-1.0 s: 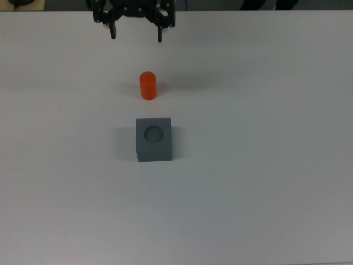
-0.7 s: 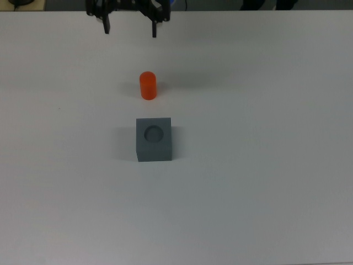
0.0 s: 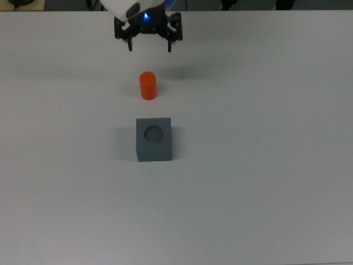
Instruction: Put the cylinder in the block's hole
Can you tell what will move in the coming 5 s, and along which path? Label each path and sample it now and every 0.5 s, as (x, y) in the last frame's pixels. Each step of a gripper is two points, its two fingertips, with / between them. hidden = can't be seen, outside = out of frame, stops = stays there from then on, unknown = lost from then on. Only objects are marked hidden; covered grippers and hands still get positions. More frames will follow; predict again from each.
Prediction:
orange cylinder: (148, 86) (148, 86) (148, 86) (146, 84) (144, 80) (146, 95) (149, 118) (150, 122) (155, 125) (156, 125) (152, 125)
gripper: (133, 48)/(168, 49) (136, 66)/(168, 66) (137, 81)/(168, 81) (138, 84)/(154, 83) (135, 75)/(153, 75) (138, 95)/(157, 94) (140, 117)/(159, 116) (141, 122)/(160, 121) (148, 123)/(167, 122) (147, 123)/(166, 122) (143, 123)/(162, 123)

